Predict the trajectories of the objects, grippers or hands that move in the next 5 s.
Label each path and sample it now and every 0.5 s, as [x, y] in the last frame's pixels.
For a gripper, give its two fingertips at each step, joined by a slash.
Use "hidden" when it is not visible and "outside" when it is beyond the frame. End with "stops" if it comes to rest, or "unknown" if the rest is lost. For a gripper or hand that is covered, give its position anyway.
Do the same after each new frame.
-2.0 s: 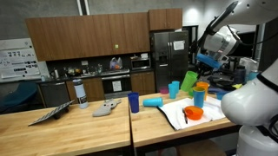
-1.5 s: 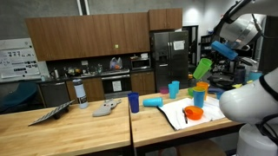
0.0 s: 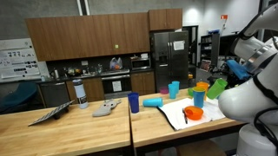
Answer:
green cup: [217, 89] [214, 93] [211, 96] [211, 97] [213, 92] [212, 92] [212, 98] [212, 102] [213, 104] stops
gripper: [225, 90]/[225, 89] [219, 98]/[219, 97] [218, 98]/[218, 98] [220, 95]/[220, 94] [223, 88]/[222, 88] [222, 89]/[222, 89] [222, 94]/[221, 94] [223, 98]/[222, 98] [225, 100]/[224, 100] [225, 102]/[224, 101] [227, 103]/[222, 100]

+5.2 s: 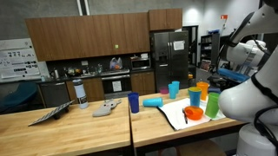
gripper: [227, 103]/[222, 100] [227, 98]/[217, 93] [224, 80]/[209, 76] [209, 75]/[195, 72] [208, 77]/[194, 73] [209, 77]/[195, 74] [220, 74]/[206, 72] [212, 70]/[200, 69] [203, 69]/[192, 69] stops

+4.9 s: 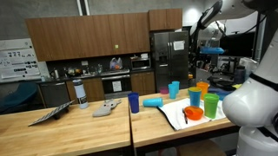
gripper: [203, 69]/[192, 69] [194, 74]/[184, 76] [192, 77]/[183, 79] [192, 77]/[183, 79] [192, 77]/[183, 79] [192, 77]/[183, 79] [192, 77]/[183, 79] [192, 77]/[183, 79] [192, 77]/[183, 79] [191, 81]/[182, 82] [188, 85]/[179, 87]

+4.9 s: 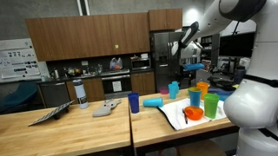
gripper: [189, 85]/[180, 87] [182, 85]/[172, 85] [175, 91]/[164, 89] [175, 94]/[164, 92] [173, 96]/[162, 94] [173, 97]/[163, 96] [172, 97]/[162, 96] [169, 97]/[159, 96] [167, 97]/[157, 96] [166, 97]/[156, 95] [165, 99]/[155, 98]

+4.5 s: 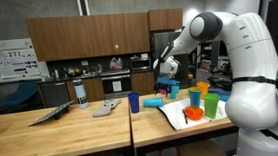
light blue cup: [153, 102] [153, 102] [153, 102] [152, 102] [152, 101] [156, 100] [168, 93] [177, 88] [183, 89] [181, 90] [180, 91]
gripper: [166, 97]/[156, 95] [165, 100]/[155, 98] [163, 101]/[154, 99] [160, 99]/[154, 98] [159, 98]/[153, 97] [163, 96]/[157, 96] [175, 86]/[169, 87] [182, 80]/[177, 83] [186, 79]/[181, 82] [186, 80]/[183, 84] [181, 82]/[178, 87]

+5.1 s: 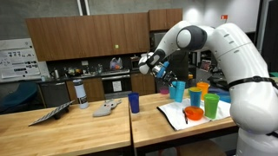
light blue cup: [179, 91] [177, 90] [175, 90] [175, 91] [174, 92] [172, 94] [171, 95] [171, 95] [169, 96] [166, 97] [166, 97]
gripper: [179, 82]/[176, 87] [174, 80]/[172, 85] [175, 80]/[172, 85] [174, 81]/[172, 86] [172, 83]/[170, 88] [170, 85]/[168, 90] [169, 85]/[167, 90] [168, 86]/[167, 91] [168, 84]/[166, 92] [166, 85]/[162, 94] [167, 77]/[160, 83]

